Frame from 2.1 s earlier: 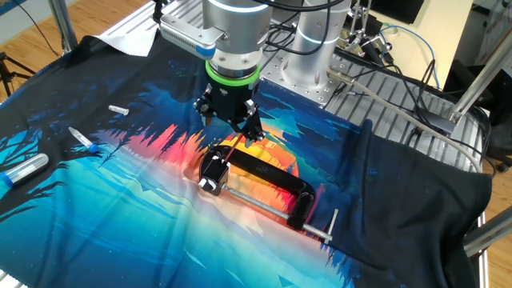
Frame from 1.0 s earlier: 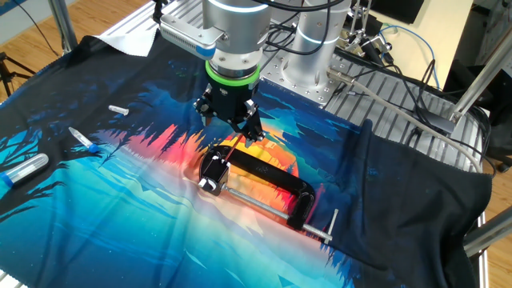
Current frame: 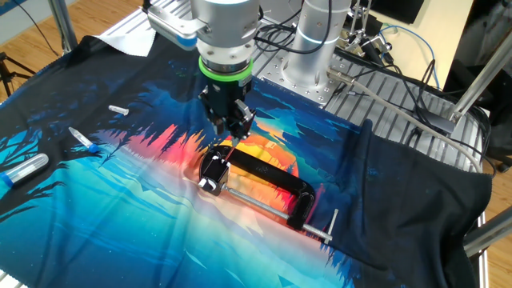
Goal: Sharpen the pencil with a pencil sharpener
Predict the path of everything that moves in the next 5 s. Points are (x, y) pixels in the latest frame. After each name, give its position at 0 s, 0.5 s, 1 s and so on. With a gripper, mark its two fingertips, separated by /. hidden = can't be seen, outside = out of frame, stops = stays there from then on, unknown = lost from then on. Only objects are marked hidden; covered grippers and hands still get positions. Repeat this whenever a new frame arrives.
gripper: (234, 141)/(222, 133) (229, 136)/(229, 136) (227, 136)/(227, 136) (214, 153)/(214, 153) (197, 171)/(197, 171) (188, 184)/(188, 184) (182, 198)/(182, 198) (179, 207)/(179, 207) stops

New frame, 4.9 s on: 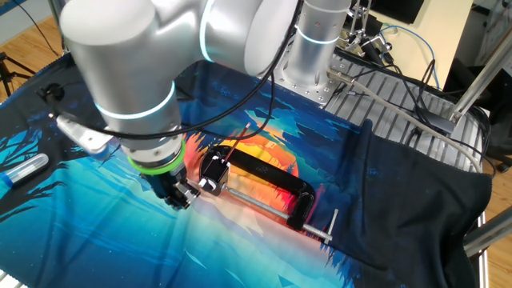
gripper: (178, 207)/(178, 207) (178, 207)/(178, 207) (178, 210)/(178, 210) (183, 229)/(177, 224) (186, 238)/(179, 233) (185, 245)/(179, 240) (185, 247)/(179, 242) (185, 243)/(178, 237) (187, 237)/(175, 226) (182, 226)/(169, 216) (165, 216)/(158, 211)

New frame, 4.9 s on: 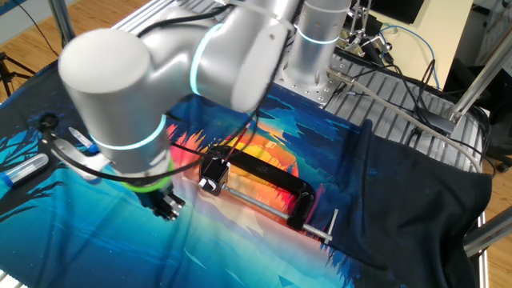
gripper: (168, 217)/(161, 212) (161, 213)/(154, 208) (181, 222)/(174, 216) (193, 227)/(187, 221) (192, 215)/(185, 209) (192, 208)/(184, 203) (195, 206)/(188, 201) (196, 202)/(189, 197) (198, 197)/(191, 192) (201, 194)/(194, 189) (203, 192)/(196, 187)

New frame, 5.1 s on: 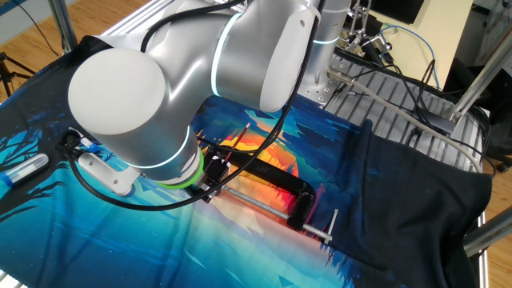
gripper: (203, 192)/(196, 187) (203, 192)/(196, 187) (201, 191)/(198, 189) (201, 191)/(198, 189) (201, 191)/(198, 189) (201, 191)/(198, 189) (200, 192)/(196, 190) (210, 197)/(189, 182) (222, 203)/(194, 182) (218, 206)/(198, 191) (221, 208)/(202, 193)

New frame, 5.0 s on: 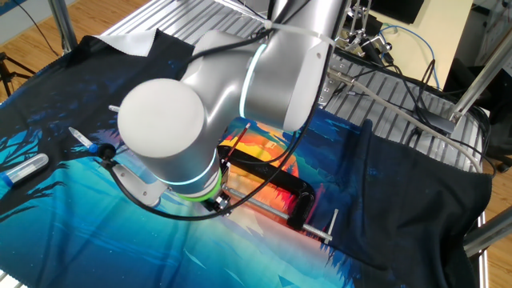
gripper: (220, 207)/(201, 192) (222, 208)/(203, 193) (218, 208)/(205, 198) (218, 210)/(205, 201) (218, 209)/(205, 200) (218, 209)/(205, 201) (215, 207)/(208, 203) (215, 207)/(208, 203) (212, 206)/(209, 205) (208, 206)/(205, 204) (204, 204)/(201, 203)

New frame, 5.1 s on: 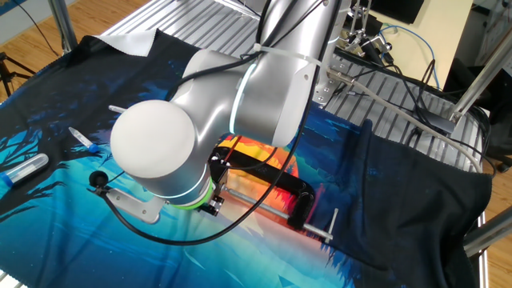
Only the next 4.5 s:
black C-clamp: (266, 191) (267, 191) (268, 191) (268, 192) (270, 193) (273, 194) (276, 194) stops
black pencil sharpener: (214, 177) (215, 177) (216, 179) (215, 181) (216, 183) (220, 184) (222, 184) (225, 183) stops
gripper: (203, 204)/(200, 202) (200, 203)/(197, 202) (196, 202)/(193, 200) (193, 199)/(190, 198) (193, 199)/(190, 198) (197, 198)/(194, 196) (203, 197)/(200, 196) (211, 195)/(208, 193) (219, 196)/(216, 193) (223, 200)/(220, 198)

